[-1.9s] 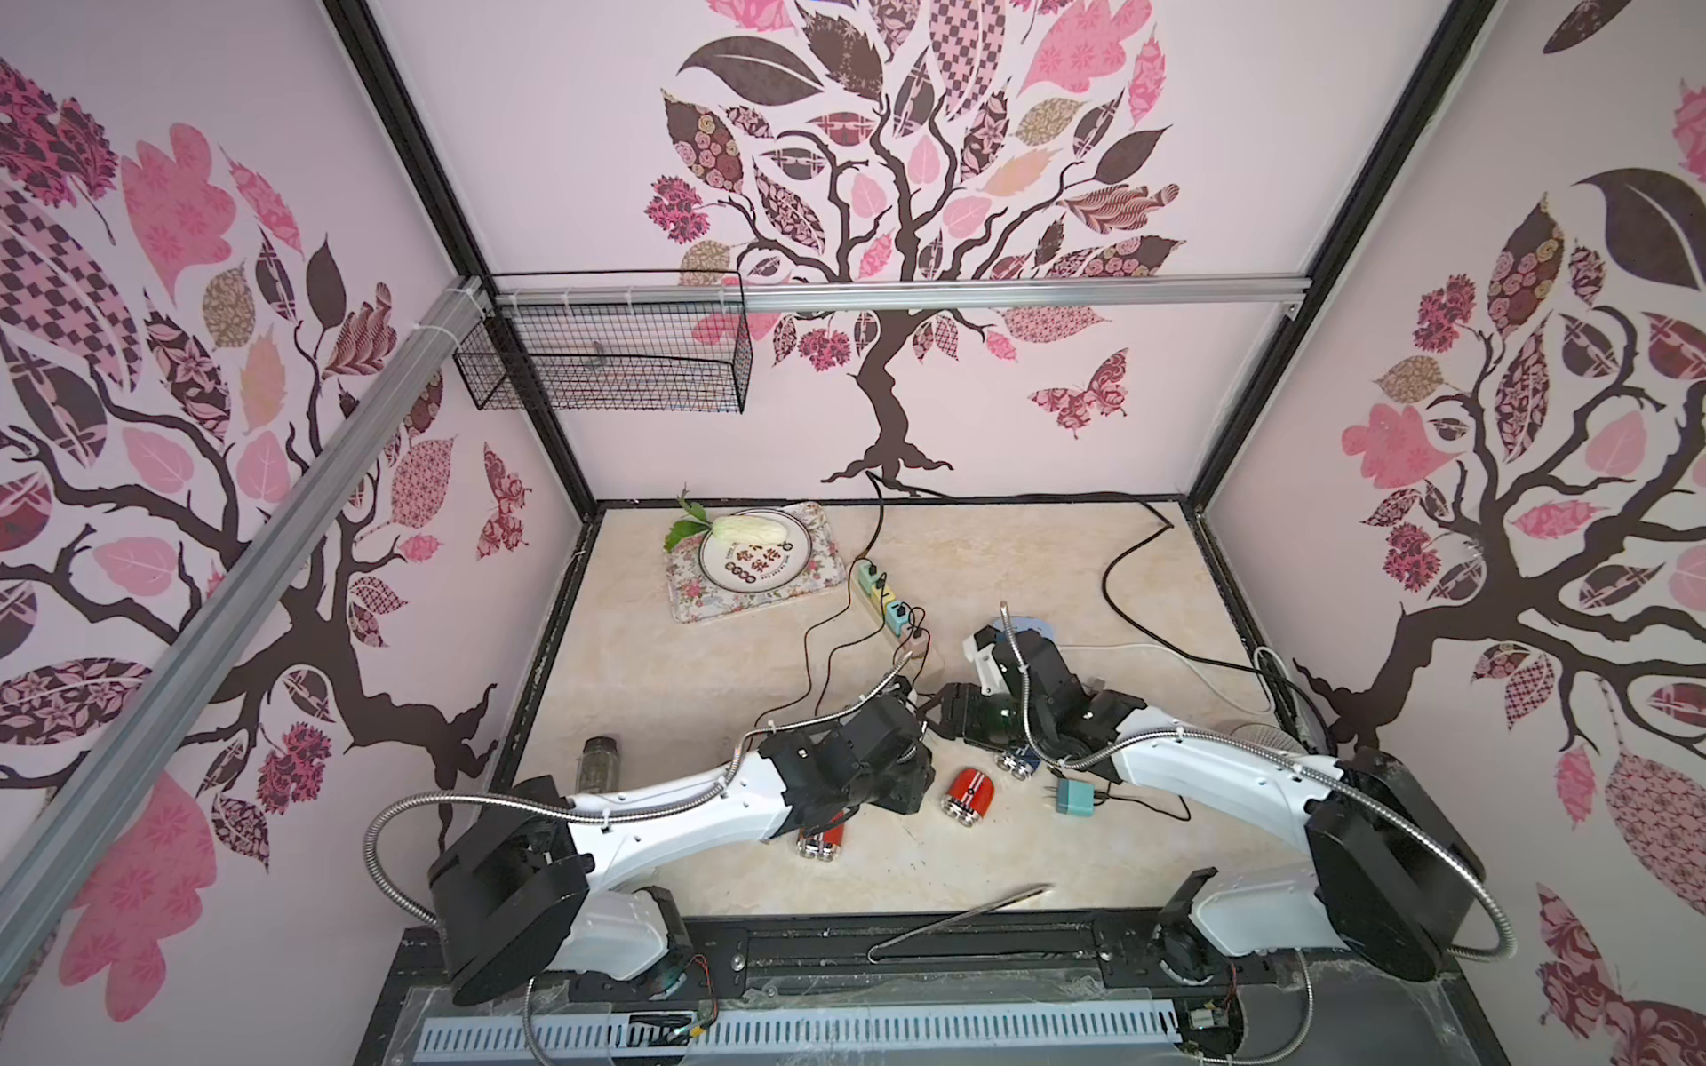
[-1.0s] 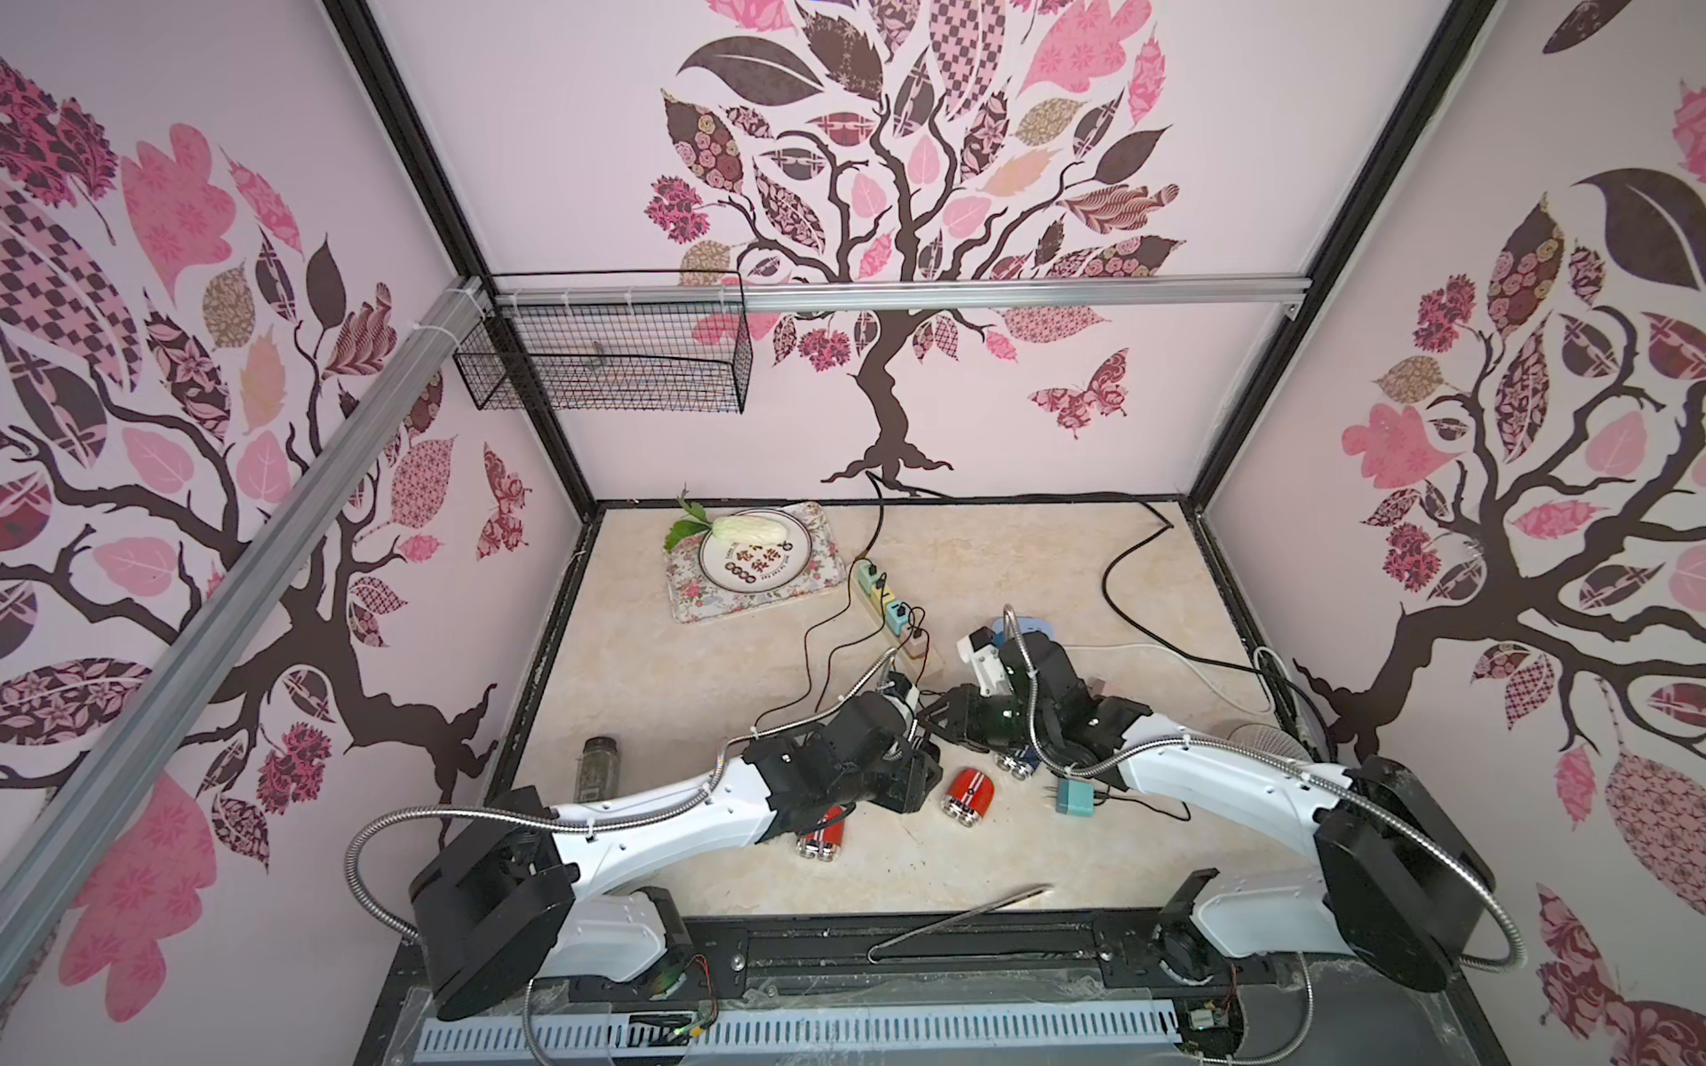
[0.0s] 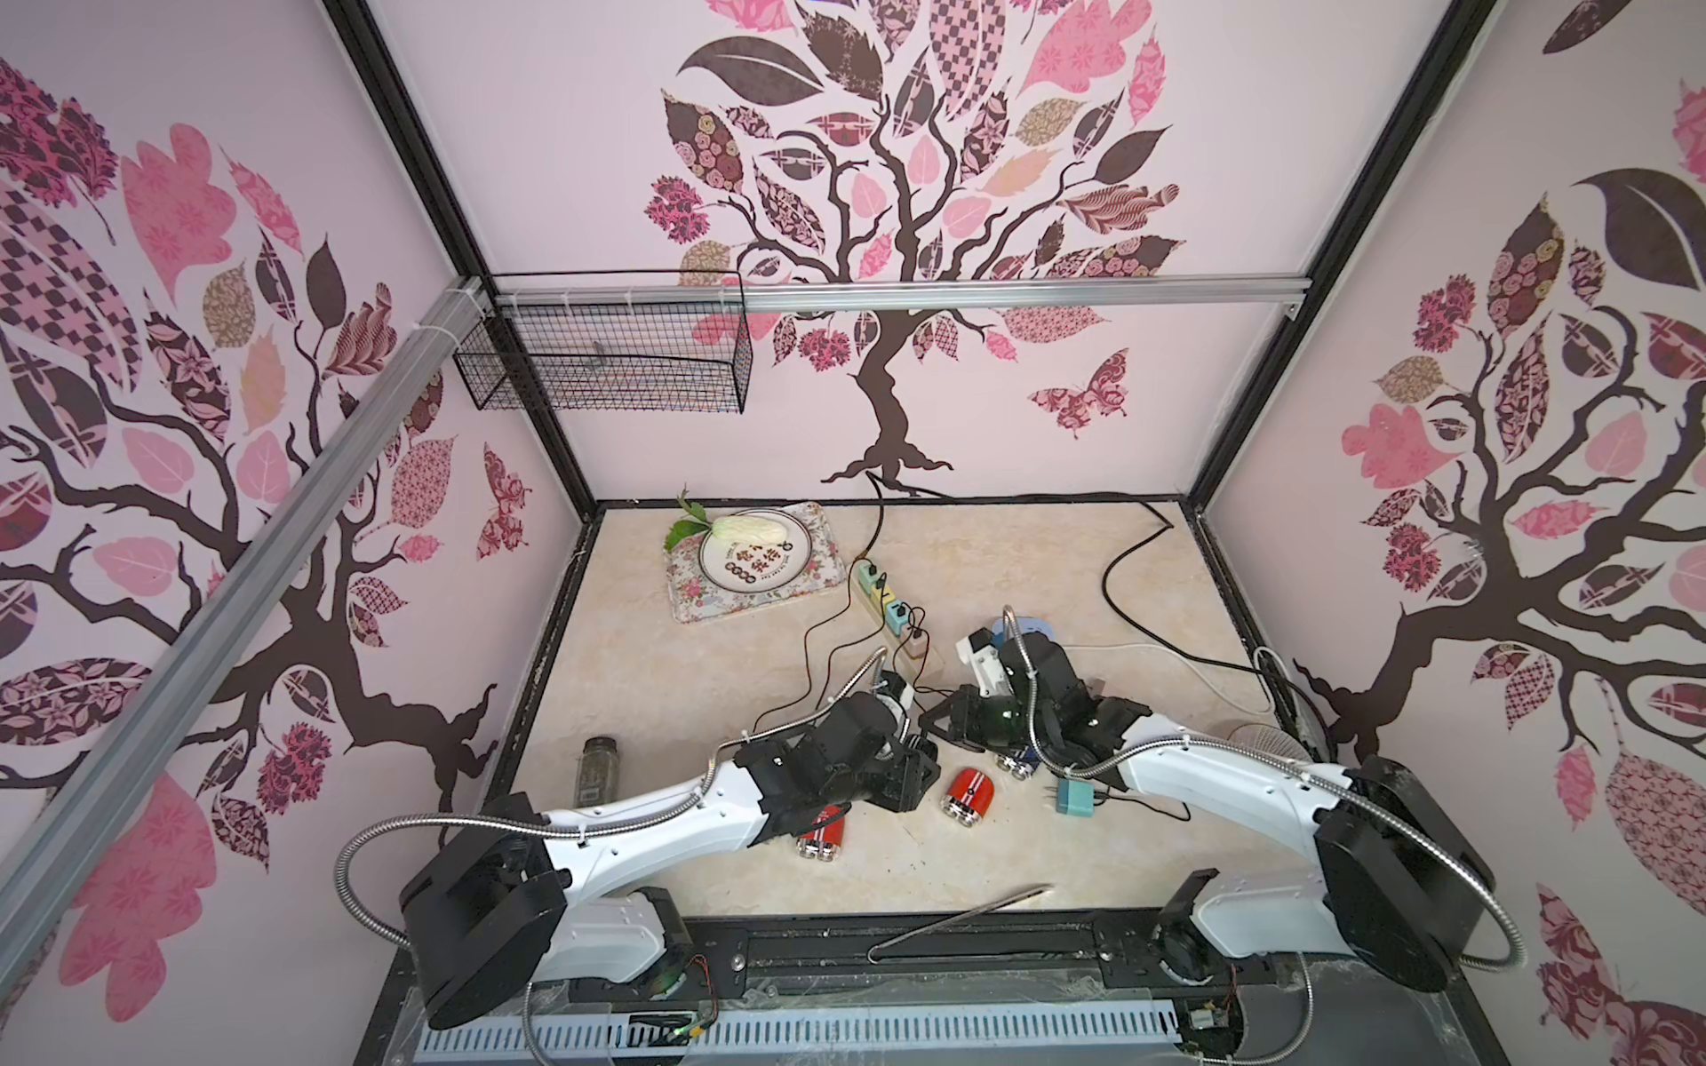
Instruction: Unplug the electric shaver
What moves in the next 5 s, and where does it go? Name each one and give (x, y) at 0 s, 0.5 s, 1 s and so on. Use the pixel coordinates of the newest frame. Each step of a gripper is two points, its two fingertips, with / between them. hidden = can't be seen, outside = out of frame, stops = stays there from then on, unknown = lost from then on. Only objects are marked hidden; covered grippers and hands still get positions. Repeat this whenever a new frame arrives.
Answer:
black electric shaver: (917, 765) (914, 767) (912, 775) (909, 783) (904, 797) hidden hidden hidden hidden hidden hidden
left gripper: (904, 754)/(938, 773) (901, 757)/(936, 778) (899, 764)/(933, 786) (893, 772)/(928, 794) (888, 789)/(923, 808) (888, 788)/(926, 809) (888, 787)/(929, 810) (888, 786)/(930, 810) (898, 786)/(941, 806) (907, 786)/(950, 805) (915, 780)/(956, 798)
right gripper: (920, 717)/(922, 728) (920, 717)/(922, 728) (925, 712)/(927, 723) (942, 699)/(945, 710) (958, 719)/(961, 729) (963, 727)/(965, 738) (967, 736)/(970, 746) (968, 739)/(973, 752) (970, 734)/(977, 752) stops

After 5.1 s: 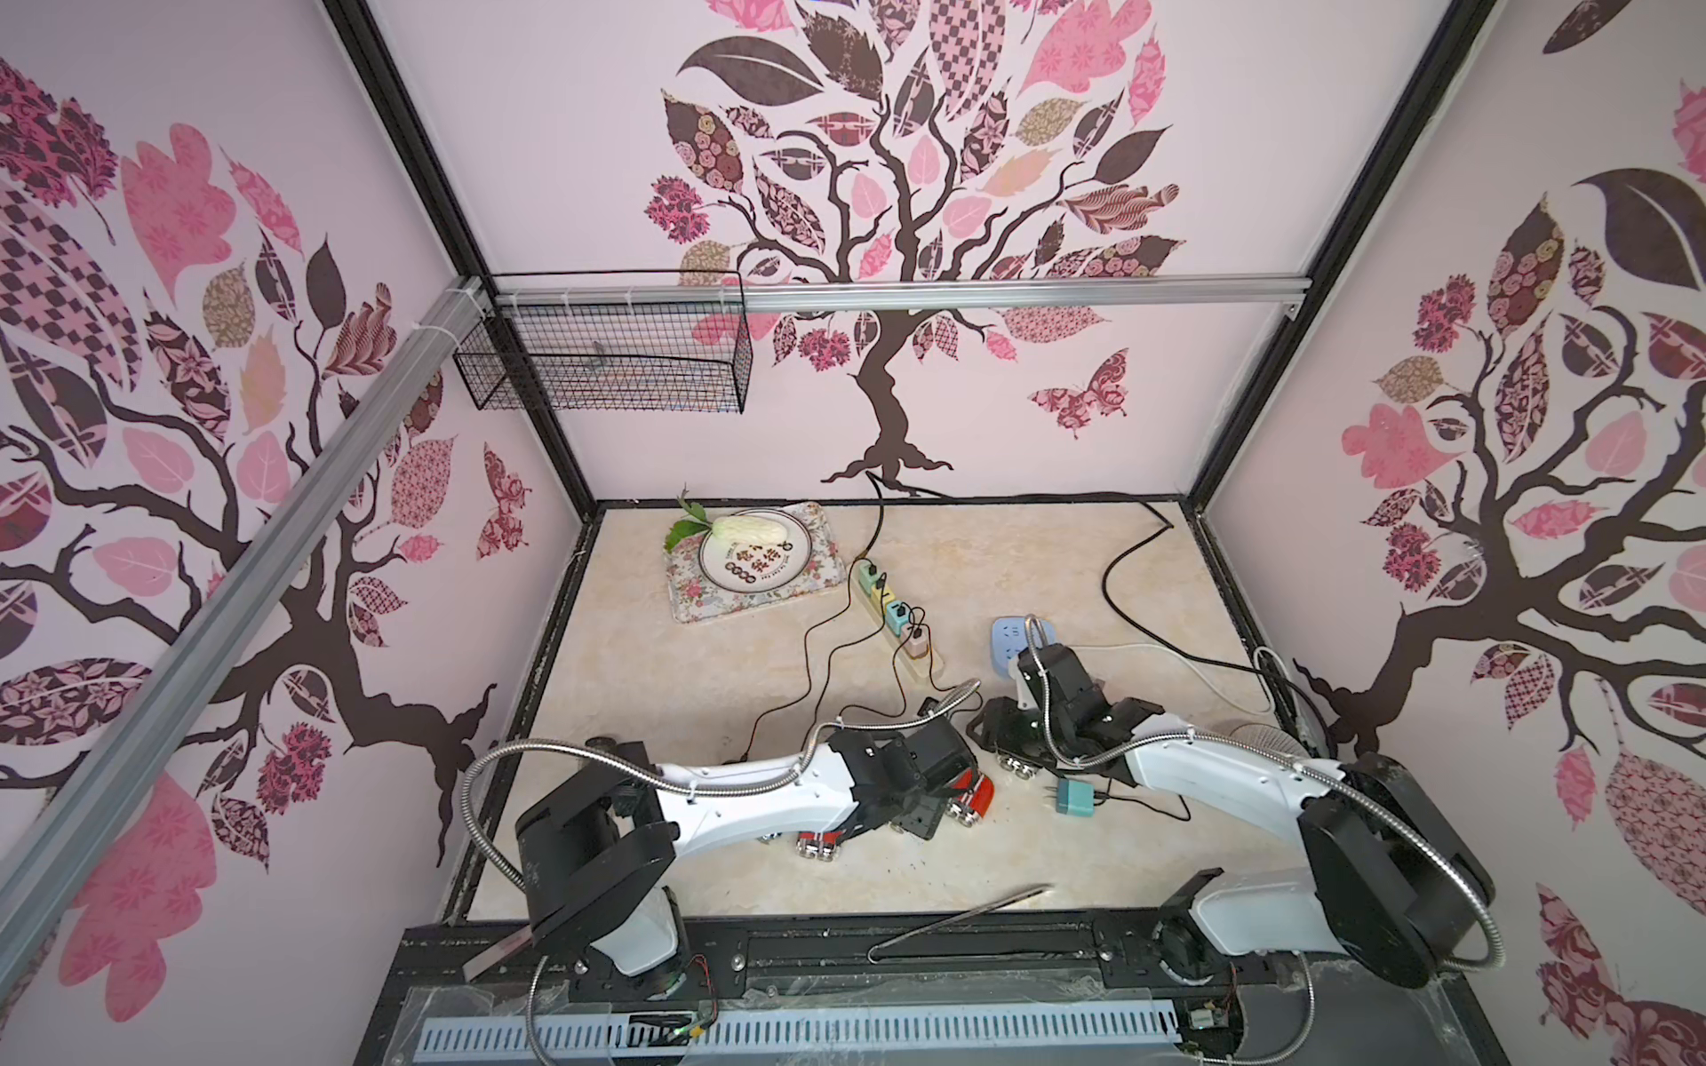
left gripper: (917, 778)/(957, 797) (869, 701)/(901, 714) (830, 637)/(854, 655) (791, 572)/(806, 596) (805, 549)/(818, 571) (828, 545)/(842, 567) (842, 547)/(856, 568) (841, 550)/(853, 571) (840, 552)/(850, 573) (842, 550)/(852, 571) (851, 546)/(862, 564)
right gripper: (968, 722)/(976, 744) (946, 712)/(954, 736) (934, 679)/(942, 706) (922, 646)/(930, 677) (915, 637)/(923, 669) stops

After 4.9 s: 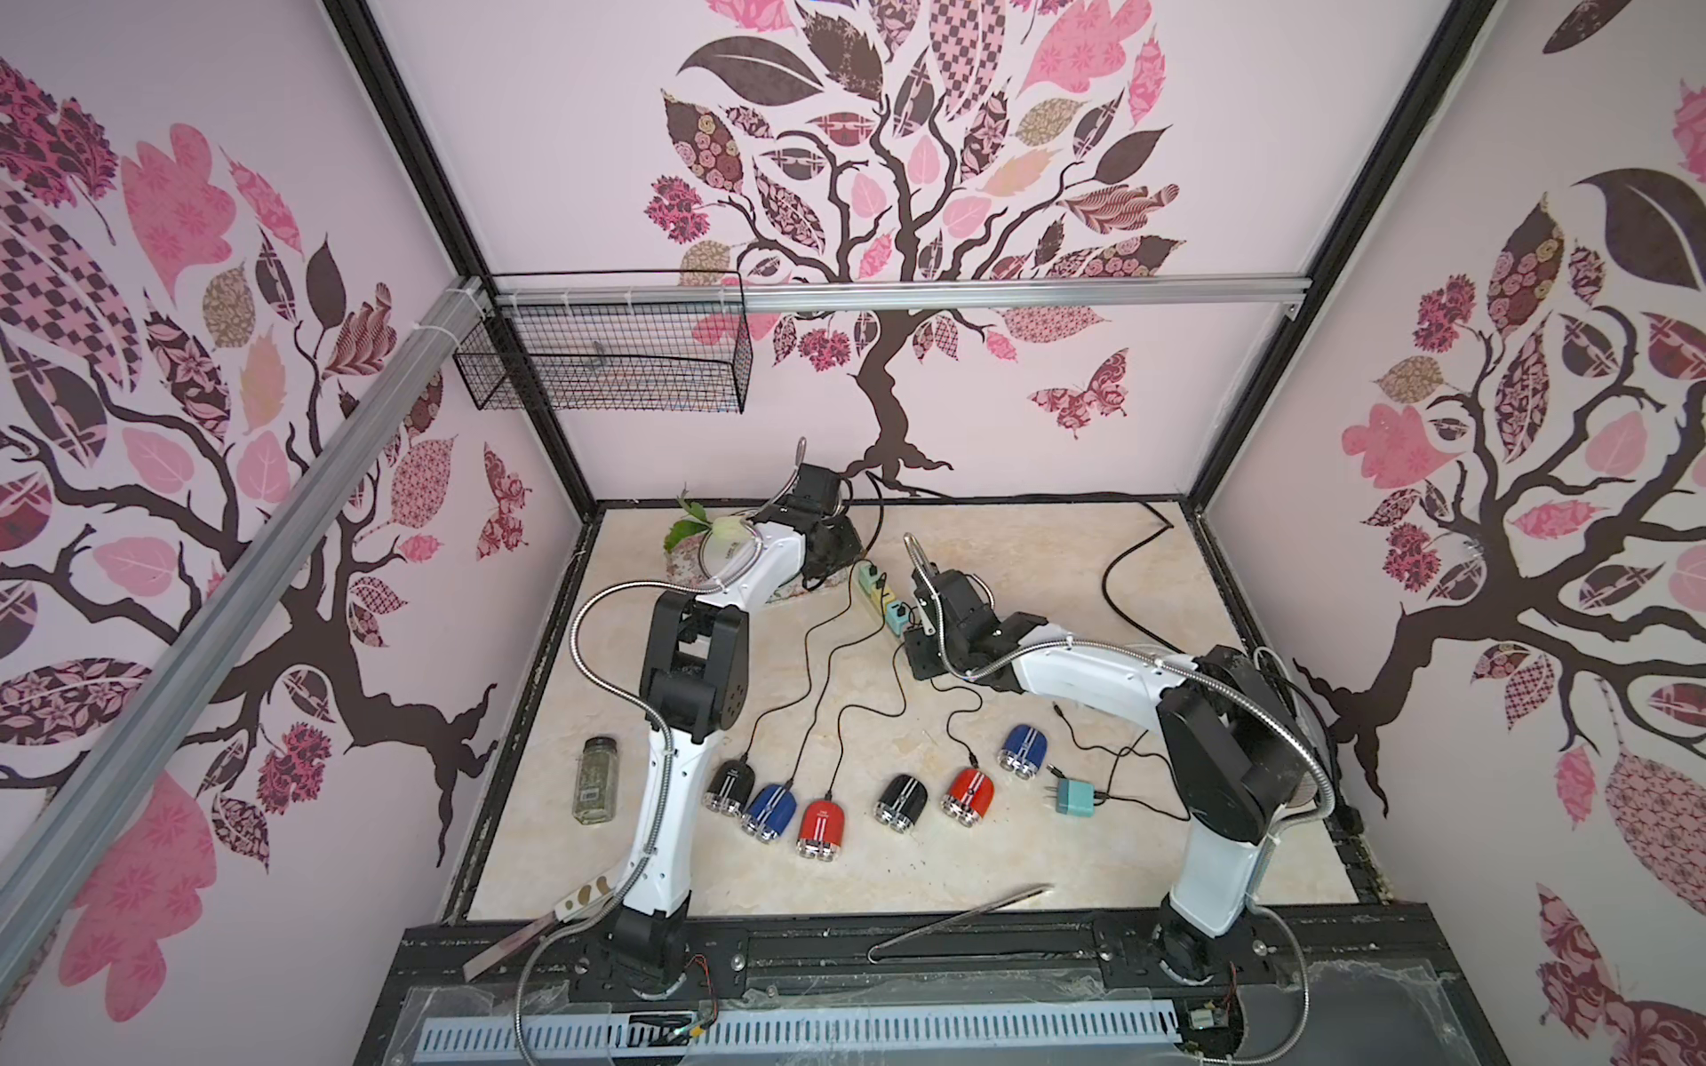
right gripper: (906, 640)/(922, 658) (908, 640)/(925, 658) (906, 640)/(924, 658) (903, 642)/(922, 655) (902, 640)/(920, 654) (901, 640)/(920, 653) (904, 639)/(922, 652) (908, 638)/(927, 651) (917, 640)/(935, 653) (944, 653)/(960, 667) (970, 666)/(984, 682)

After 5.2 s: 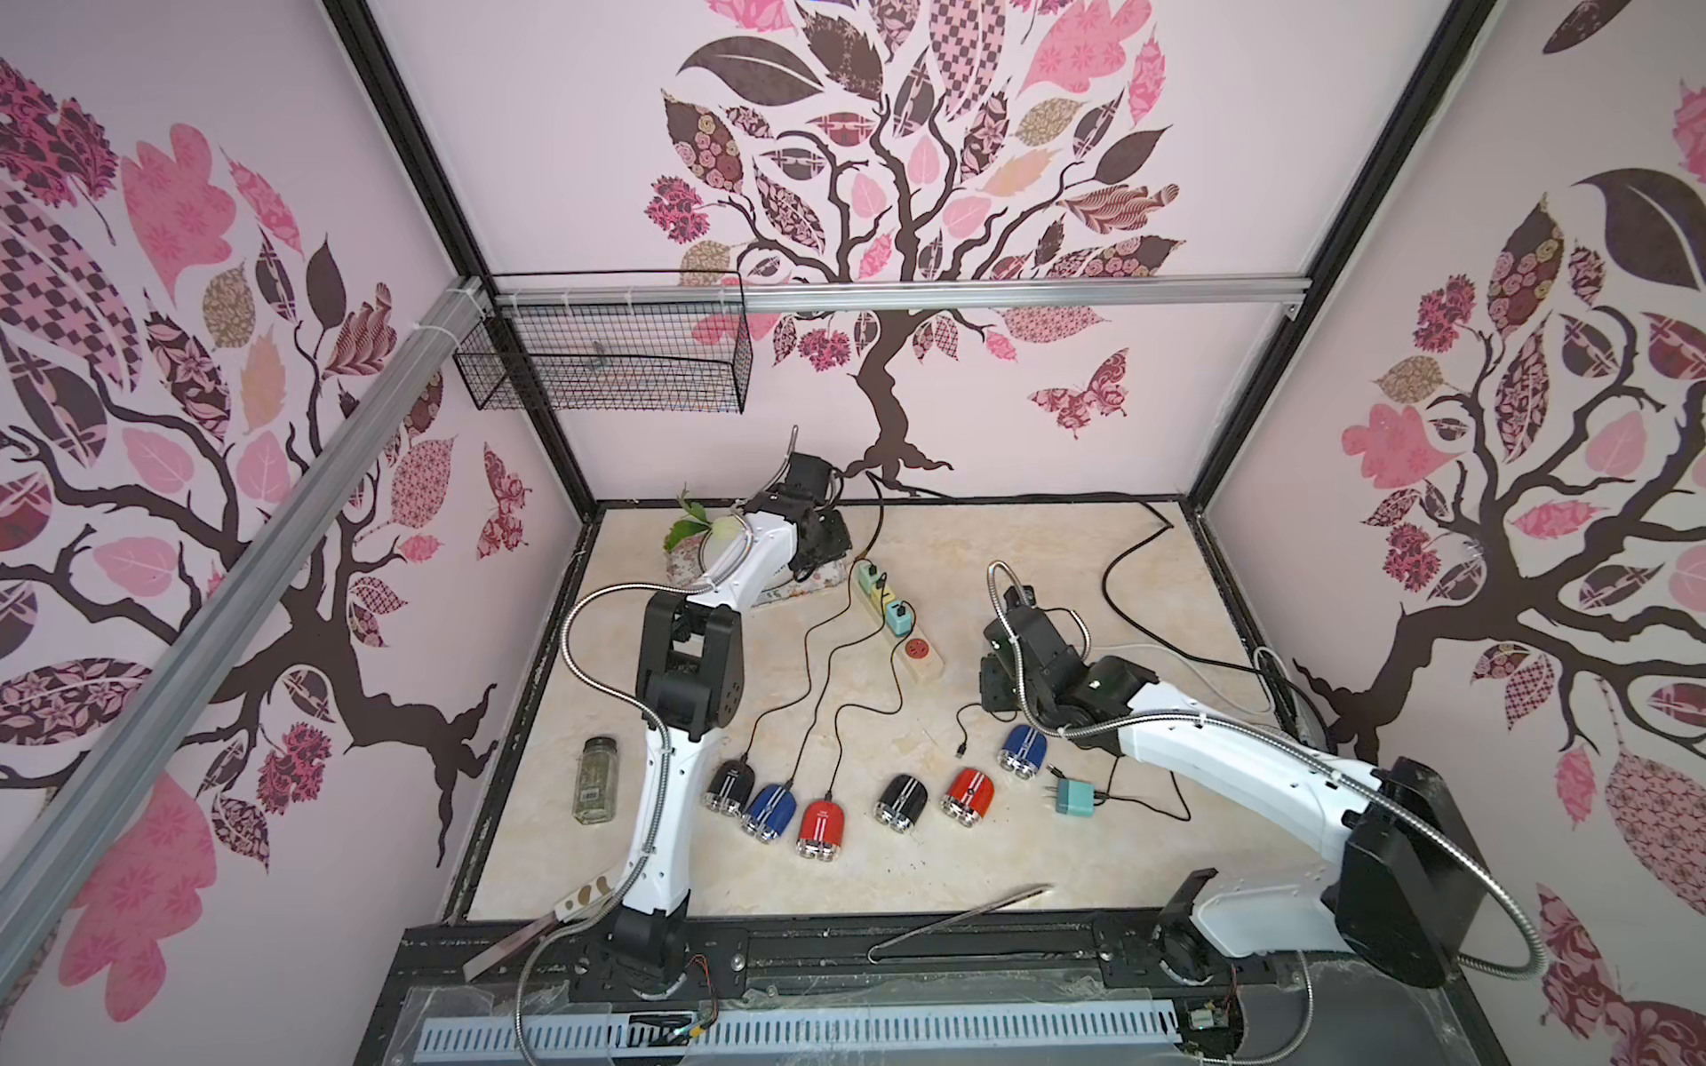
black cable of pink adapter: (970, 712) (957, 744) stops
left gripper: (834, 536)/(848, 554) (816, 544)/(829, 565) (816, 573)/(830, 594) (816, 602)/(832, 624) (802, 632)/(823, 651) (812, 684)/(842, 696) (820, 741)/(856, 755) (826, 797)/(866, 815) (808, 823)/(853, 837) stops
right gripper: (981, 672)/(994, 688) (970, 693)/(984, 712) (962, 697)/(976, 717) (954, 701)/(968, 722) (967, 694)/(976, 722) (977, 684)/(987, 714) (966, 689)/(976, 719) (952, 698)/(960, 728) (944, 701)/(952, 730) stops

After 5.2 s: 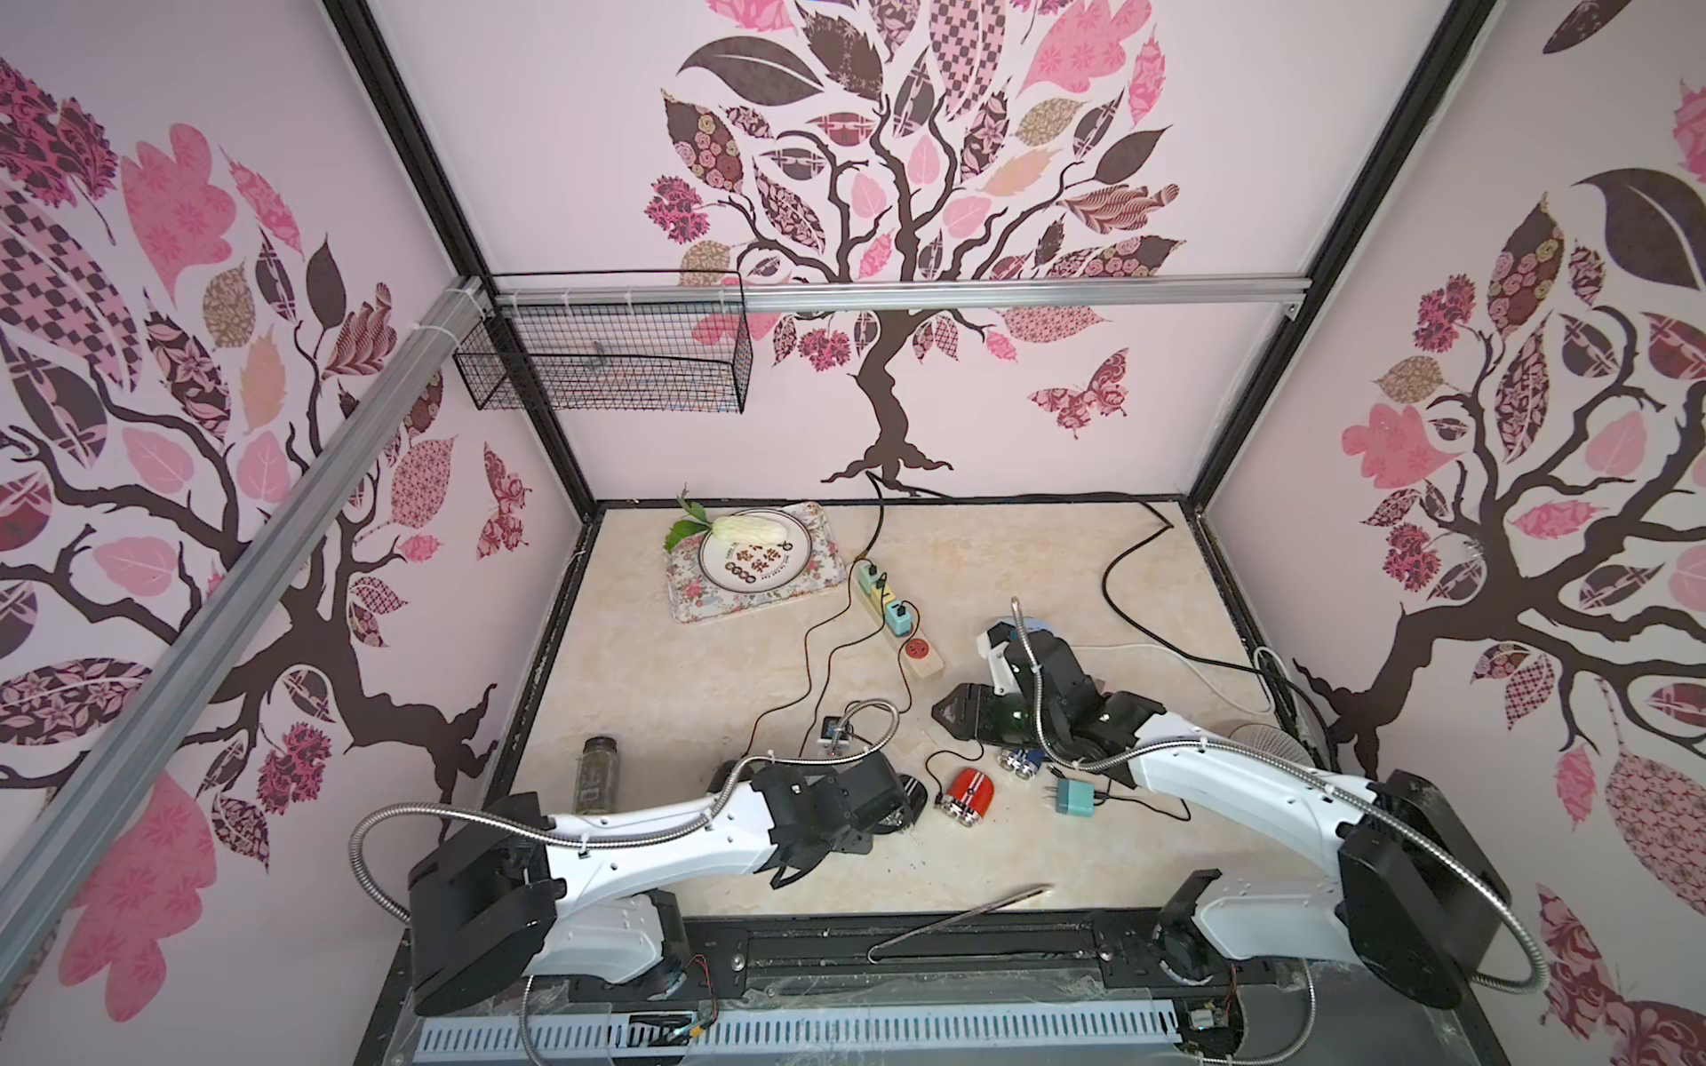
left gripper: (810, 818)/(850, 831) (829, 797)/(866, 813) (842, 786)/(880, 805) (844, 786)/(881, 803) (845, 786)/(882, 802) (844, 786)/(882, 802) (842, 784)/(879, 800) stops
right gripper: (930, 704)/(938, 728) (904, 712)/(912, 733) (880, 730)/(888, 749) (871, 730)/(879, 749) (864, 730)/(872, 749) stops

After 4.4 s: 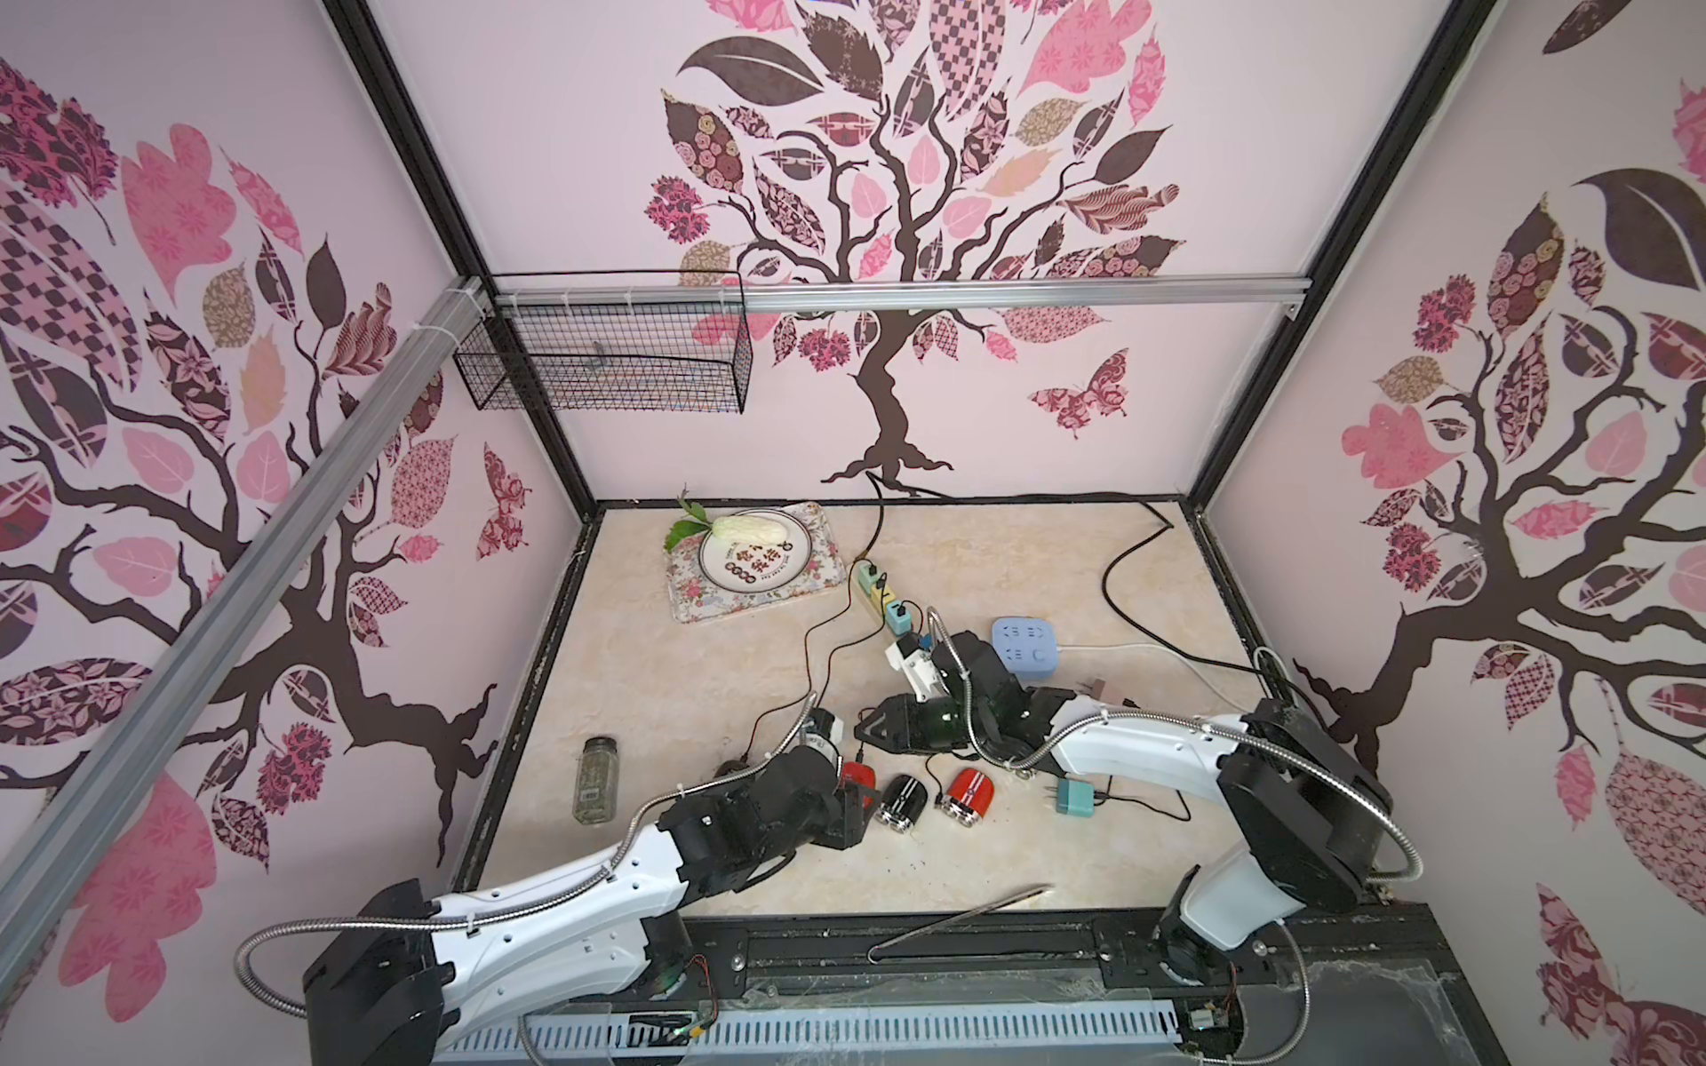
left gripper: (832, 792)/(869, 807) (832, 792)/(869, 807) (832, 792)/(869, 807) (832, 792)/(869, 807) (830, 790)/(867, 806) (829, 789)/(866, 805) (828, 790)/(865, 806) (822, 797)/(859, 813) (814, 807)/(852, 823) stops

